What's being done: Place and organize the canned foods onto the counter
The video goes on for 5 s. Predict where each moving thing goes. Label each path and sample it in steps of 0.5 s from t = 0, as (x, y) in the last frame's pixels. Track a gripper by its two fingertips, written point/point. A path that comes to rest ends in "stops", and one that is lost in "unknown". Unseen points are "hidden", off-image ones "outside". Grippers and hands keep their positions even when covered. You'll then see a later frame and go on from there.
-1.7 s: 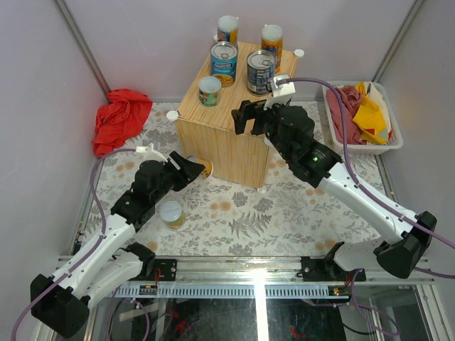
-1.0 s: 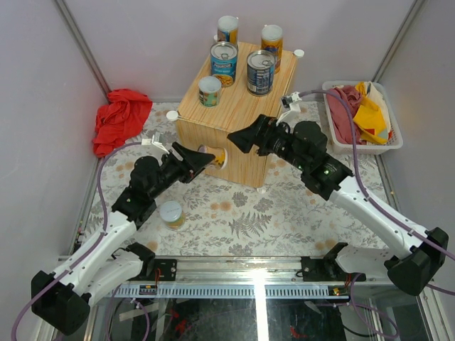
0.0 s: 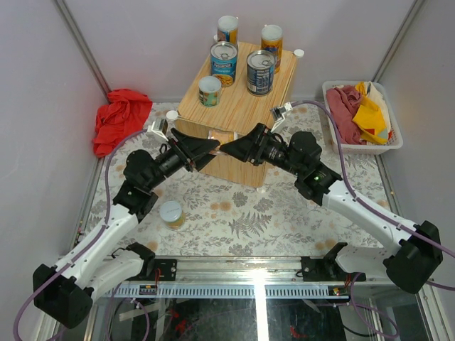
small orange can with white lid: (222, 142) (222, 141) (222, 141) (221, 143) (220, 144) (218, 140) (223, 131) (232, 114) (244, 100) (254, 98) (255, 101)
robot's left gripper: (220, 149)/(220, 142) (222, 147)/(220, 139) (222, 148)/(219, 140) (220, 150)/(217, 143) (219, 151)/(216, 143) (217, 152)/(211, 141) (211, 152)/(206, 141) (205, 154)/(207, 143) (200, 161)/(208, 150) (190, 164)/(203, 154) (180, 173)/(196, 161)
robot's right gripper: (222, 147)/(230, 149) (222, 144)/(229, 147) (222, 143)/(229, 146) (222, 143)/(229, 146) (221, 142)/(227, 145) (219, 139)/(228, 141) (222, 127)/(236, 127) (230, 107)/(250, 104) (235, 96)/(257, 91) (243, 97)/(265, 91) (245, 100)/(266, 94)

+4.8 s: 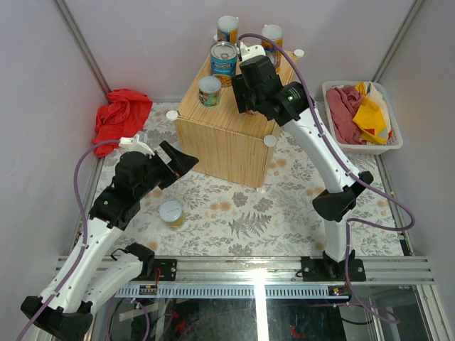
orange and green can with plastic lid: (172, 215) (172, 215) (172, 215) (172, 215) (172, 215) (172, 215) (172, 215) (172, 215) (172, 215) (174, 214) (184, 209)
robot's left gripper: (182, 171)/(197, 159) (179, 173)/(196, 161) (179, 173)/(196, 161) (169, 177)/(188, 164) (162, 192)/(176, 173) (156, 198)/(165, 176) (151, 204)/(160, 181) (146, 205)/(154, 181) (145, 205)/(151, 180) (146, 205)/(152, 180) (149, 204)/(153, 180)
robot's right gripper: (244, 100)/(265, 93) (246, 101)/(269, 94) (244, 96)/(269, 89) (227, 103)/(254, 94) (193, 184)/(212, 163) (186, 225)/(199, 204) (174, 233)/(186, 211) (167, 224)/(179, 204) (164, 220)/(177, 202) (167, 220)/(178, 205) (178, 222)/(190, 207)

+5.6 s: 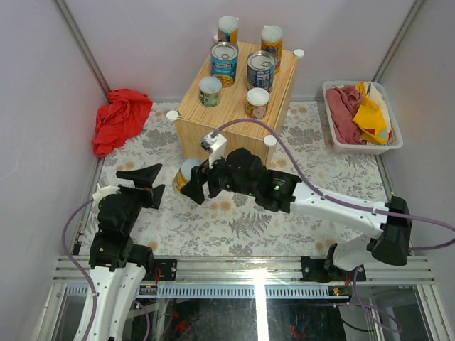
orange and green can with plastic lid: (188, 178) (199, 154) (198, 143) (194, 136) (191, 130) (191, 132) (192, 136) stops
robot's left gripper: (166, 183)/(163, 165) (184, 156)/(175, 144) (185, 155)/(178, 153) (170, 152)/(174, 152) (167, 152)/(171, 151) (168, 148)/(169, 149) (169, 141)/(174, 146) (170, 140)/(178, 146) (170, 138)/(182, 144) (179, 138)/(190, 143) (183, 139)/(191, 144)
robot's right gripper: (181, 189)/(196, 176) (191, 164)/(204, 158) (192, 147)/(203, 148) (188, 137)/(196, 145) (184, 127)/(188, 140) (187, 129)/(188, 144) (187, 133)/(190, 148) stops

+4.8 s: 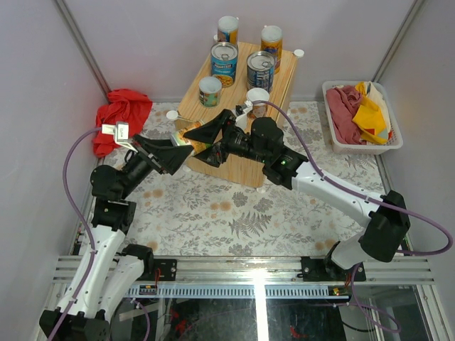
orange and green can with plastic lid: (191, 139) (191, 139) (193, 135) (191, 130) (189, 124) (196, 118) (208, 122) (214, 129) (222, 131) stops
robot's left gripper: (182, 139)/(193, 144) (185, 139)/(192, 143) (185, 135)/(194, 139) (187, 130)/(196, 134) (179, 126)/(191, 125) (180, 115)/(192, 114) (198, 124)/(209, 122) (204, 127)/(215, 125) (210, 132)/(222, 131) stops
robot's right gripper: (185, 135)/(189, 152) (185, 135)/(189, 151) (188, 132)/(191, 148) (191, 127)/(195, 143) (197, 126)/(200, 144) (207, 131)/(223, 131) (227, 145)/(248, 124) (216, 157)/(233, 126) (214, 147)/(230, 117) (208, 146)/(222, 116) (207, 143)/(218, 118)

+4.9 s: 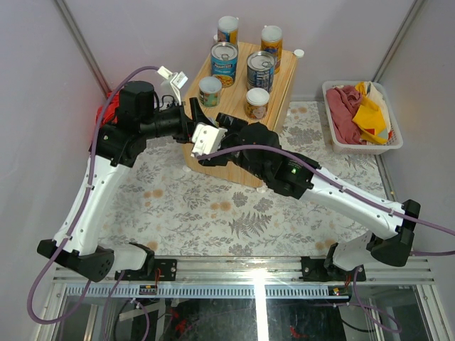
orange and green can with plastic lid: (225, 133) hidden hidden hidden (209, 114) (206, 107) (200, 108) (196, 108) (196, 107) stops
robot's left gripper: (209, 131)/(222, 132) (206, 129)/(220, 129) (183, 116)/(199, 107) (161, 118)/(175, 105) (160, 126)/(174, 113) (161, 131)/(176, 118) (162, 135)/(174, 120) (158, 132)/(169, 118) (159, 134)/(170, 121) (163, 132)/(175, 119) (165, 127)/(175, 113)
robot's right gripper: (207, 143)/(218, 118) (205, 143)/(217, 118) (207, 144)/(220, 120) (209, 131)/(226, 111) (198, 112)/(217, 97) (192, 105)/(212, 94) (188, 106)/(207, 95) (180, 107)/(199, 95) (182, 107)/(200, 96) (184, 106)/(203, 96) (183, 111)/(206, 99)

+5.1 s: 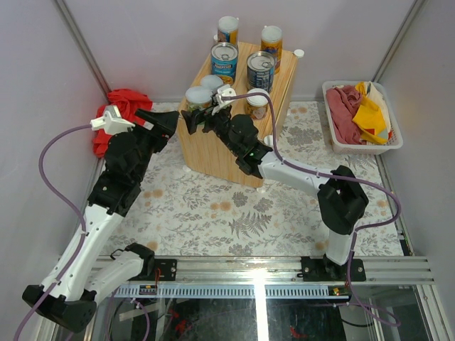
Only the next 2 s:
robot's left gripper: (165, 126)/(175, 112) (164, 126)/(174, 111) (159, 125)/(168, 111) (149, 141)/(157, 126) (144, 173)/(154, 155)
robot's right gripper: (183, 111)/(206, 100) (187, 116)/(210, 104) (190, 126)/(213, 110) (217, 134)/(245, 125) (292, 170)/(321, 177)

